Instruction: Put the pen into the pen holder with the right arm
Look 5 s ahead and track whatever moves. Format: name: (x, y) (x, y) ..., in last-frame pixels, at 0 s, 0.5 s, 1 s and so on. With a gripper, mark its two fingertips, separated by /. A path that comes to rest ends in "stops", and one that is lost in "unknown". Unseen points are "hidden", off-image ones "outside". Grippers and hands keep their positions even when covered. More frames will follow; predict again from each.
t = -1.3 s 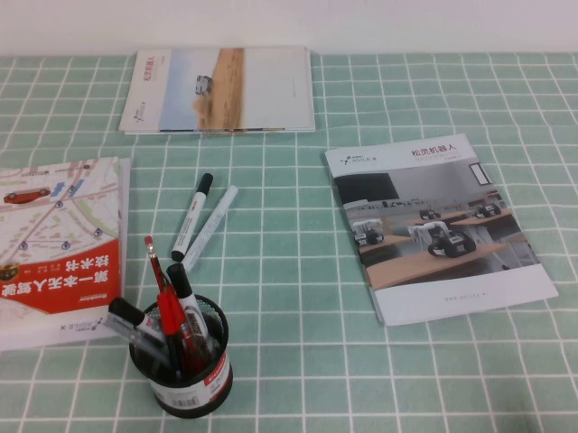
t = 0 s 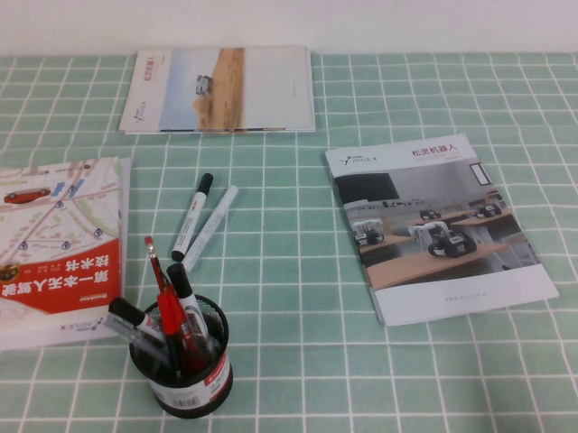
white marker pen: (210, 229) (210, 229) (210, 229) (210, 229) (210, 229) (210, 229) (235, 234) (254, 214) (242, 226) (210, 260) (177, 294)
robot's right gripper: outside outside (462, 273)/(462, 273) (273, 231)/(273, 231) (203, 228)/(234, 226) (203, 221)/(231, 220) (229, 237)/(243, 235) (245, 227)/(255, 224) (271, 172)/(282, 169) (237, 221)/(248, 212) (168, 309)/(176, 297)

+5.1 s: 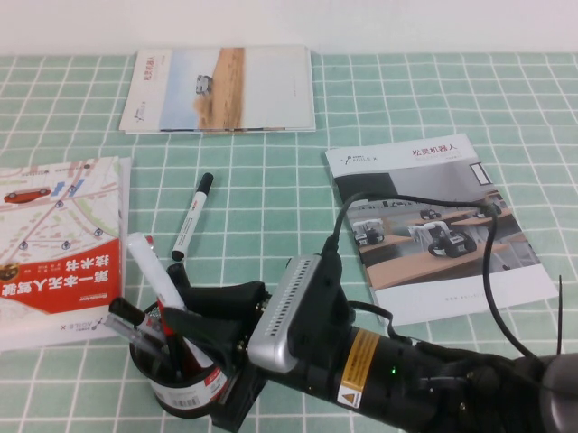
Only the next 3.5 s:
white marker pen: (171, 300) (171, 321) (170, 337) stops
robot's right gripper: (169, 311)/(177, 299) (165, 310)/(173, 298) (166, 324)/(188, 293) (289, 315)/(291, 311) (440, 371)/(441, 371) (563, 344)/(563, 344) outside outside

